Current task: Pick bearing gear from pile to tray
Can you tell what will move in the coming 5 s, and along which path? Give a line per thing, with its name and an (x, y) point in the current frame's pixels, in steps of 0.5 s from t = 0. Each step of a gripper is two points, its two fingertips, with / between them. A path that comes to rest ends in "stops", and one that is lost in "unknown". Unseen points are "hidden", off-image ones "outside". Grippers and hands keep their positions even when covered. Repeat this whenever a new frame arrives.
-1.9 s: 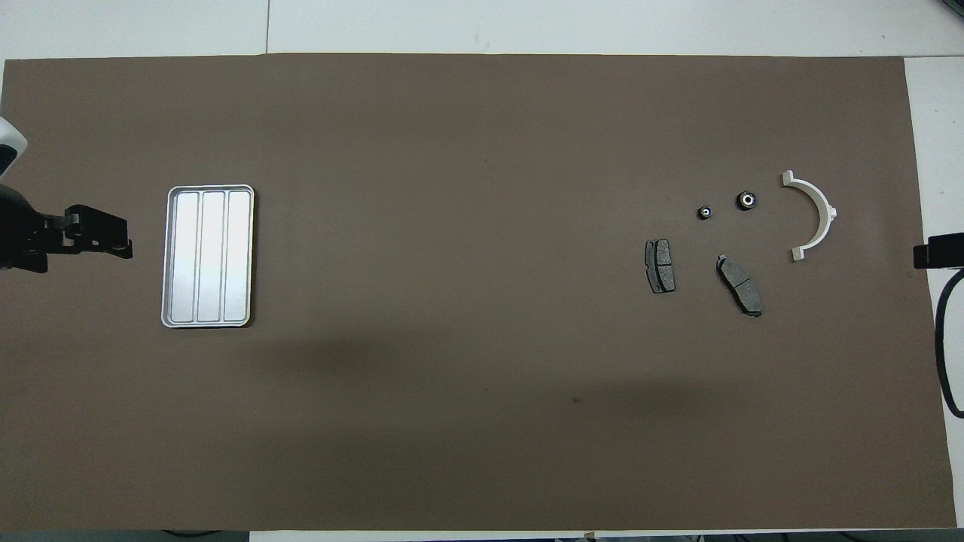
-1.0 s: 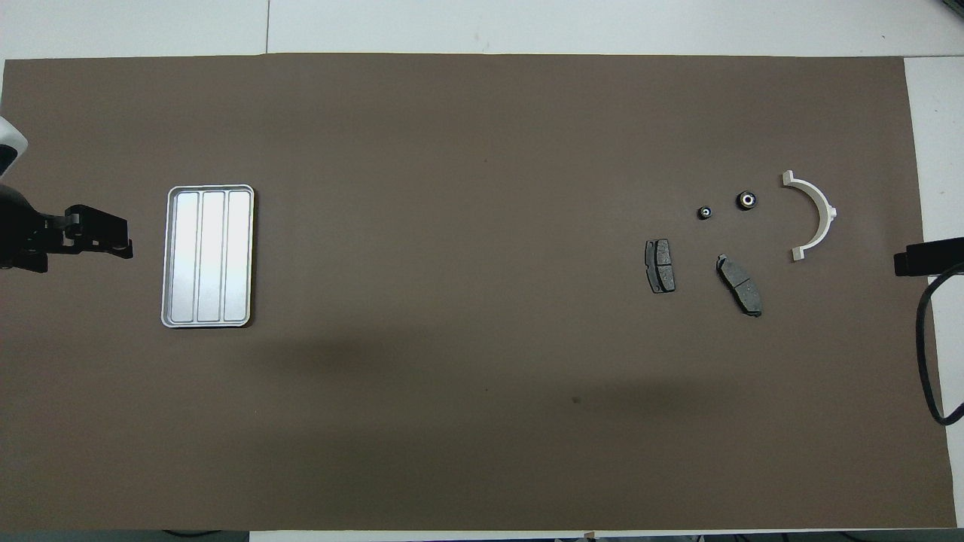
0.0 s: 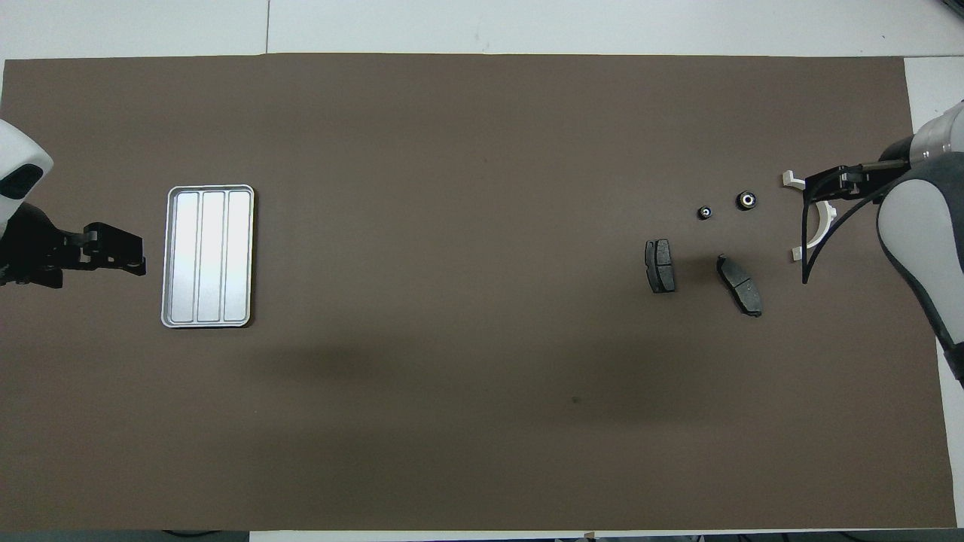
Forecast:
robot's left gripper: (135, 265)/(56, 277) (146, 263)/(68, 275) (168, 266)/(92, 277) (183, 267)/(109, 278) (211, 264)/(139, 281) (224, 265)/(153, 285) (230, 264)/(159, 284) (231, 263)/(161, 282) (233, 263)/(163, 283) stops
robot's right gripper: (876, 195)/(810, 196) (826, 179)/(773, 180) (799, 181)/(750, 183) (782, 180)/(733, 183) (776, 186)/(728, 189) (771, 193)/(725, 198) (757, 198)/(733, 201) (757, 177)/(737, 178) (642, 185)/(618, 184) (507, 245)/(485, 242) (493, 265)/(473, 262)

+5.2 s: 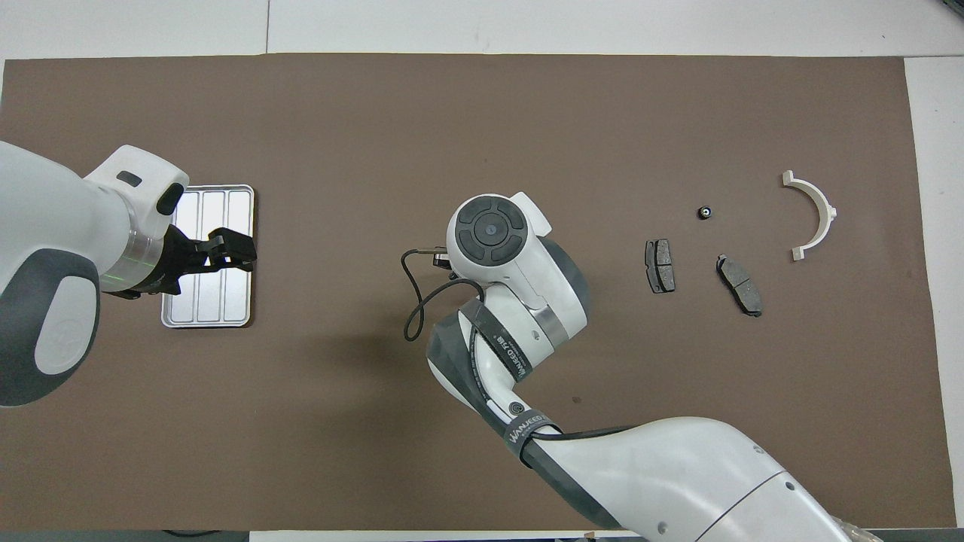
robot's left gripper: (243, 261)/(176, 283) (254, 261)/(188, 283) (268, 259)/(203, 283) (323, 257)/(260, 281) (426, 240)/(368, 262) (481, 225)/(431, 246) (496, 244)/(449, 266) (498, 250)/(453, 274) (503, 255)/(458, 279) (501, 260)/(457, 284) (494, 267)/(470, 280)
robot's right gripper: (492, 268)/(472, 266) (494, 277)/(475, 275) (520, 261)/(472, 254) (674, 172)/(615, 171) (753, 164)/(697, 172) (746, 181)/(693, 189) (729, 204)/(683, 212) (723, 212)/(683, 219) (714, 212)/(699, 215) (725, 194)/(712, 196) (742, 158)/(726, 161)

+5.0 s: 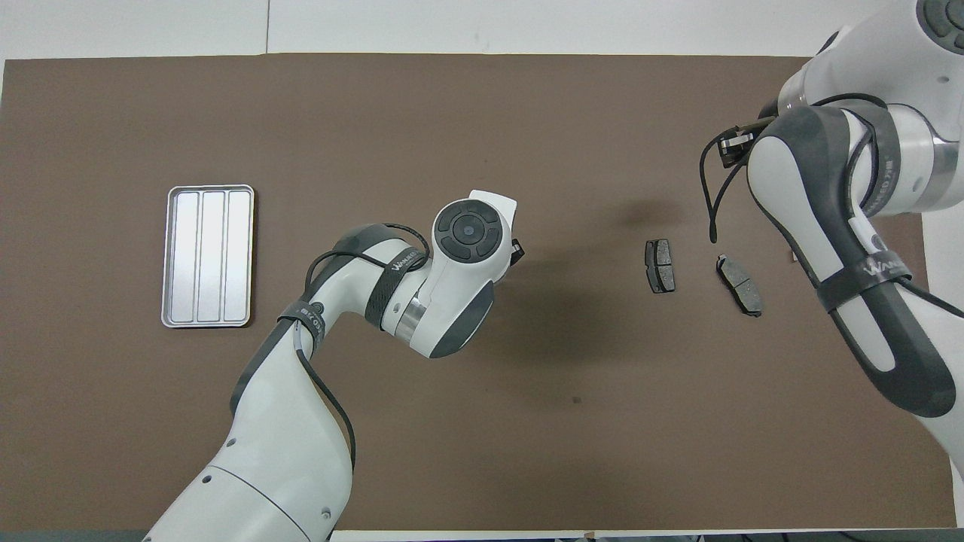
larger black bearing gear: hidden hidden hidden (316, 251) (244, 261) (227, 274) (222, 287) (224, 294) (223, 295) hidden hidden
robot's left gripper: (496, 266)/(468, 281) (483, 268)/(466, 278) (420, 252)/(401, 261) (297, 259)/(276, 265) (239, 262)/(219, 265) (218, 278)/(198, 280) (226, 288)/(207, 290) (230, 291)/(211, 294) (233, 286)/(201, 290) (260, 260)/(226, 267) (365, 245)/(327, 259)
robot's right gripper: (745, 159)/(730, 161) (677, 169)/(661, 170) (665, 174)/(649, 174) (571, 223)/(555, 221) (506, 272)/(492, 268) (494, 282)/(481, 279) (493, 287)/(480, 284) (494, 289)/(481, 286) (507, 290)/(468, 282) (552, 233)/(500, 224) (672, 174)/(613, 183)

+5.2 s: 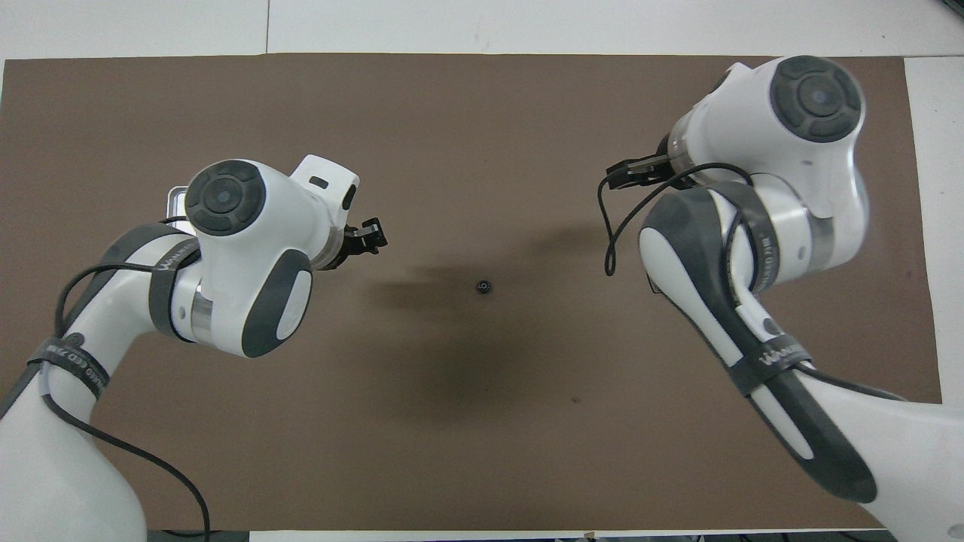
smaller black bearing gear: (484, 286) hidden hidden hidden hidden hidden hidden hidden (283, 247) (203, 264) (191, 270)
robot's left gripper: (426, 245)/(386, 263) (501, 266)/(461, 284) (500, 271)/(461, 289) (495, 274)/(462, 290) (494, 275)/(463, 290) (485, 280)/(474, 287) (473, 274)/(462, 280) (391, 251)/(379, 258) (269, 259)/(255, 262) (195, 263)/(181, 265) (180, 274)/(167, 276)
robot's right gripper: (757, 169)/(693, 180) (855, 205)/(778, 213) (954, 214)/(868, 215) (952, 229)/(866, 229) (956, 238)/(871, 237) stops

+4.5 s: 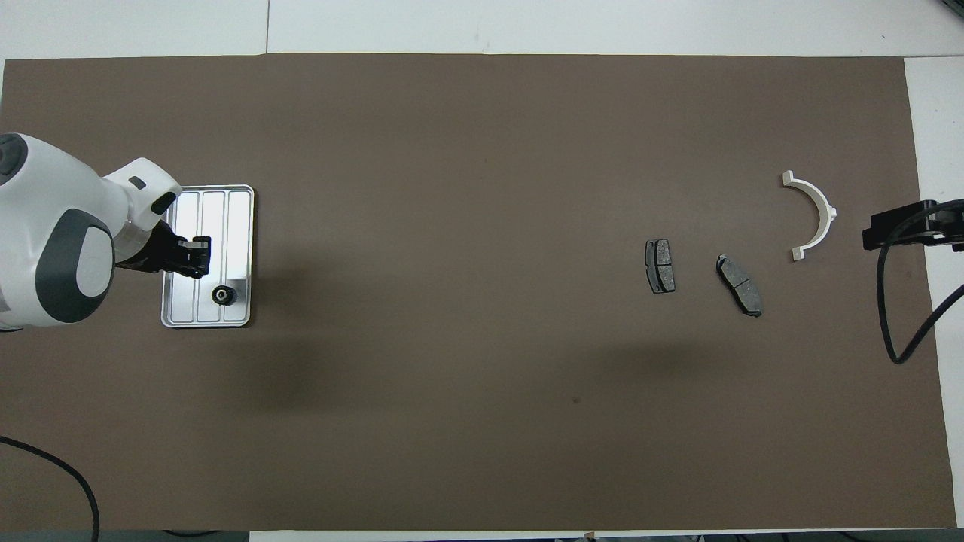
smaller black bearing gear: (203, 263) (191, 270) (189, 281) (187, 293) (189, 301) stops
robot's left gripper: (196, 264)/(182, 265) (181, 274)/(167, 276) (181, 285)/(168, 287) (188, 293)/(175, 295) (193, 295)/(177, 297) (200, 284)/(151, 290) (164, 259)/(105, 267) (99, 260)/(27, 270) (88, 268)/(12, 277) (107, 265)/(31, 272) (96, 255)/(19, 263)

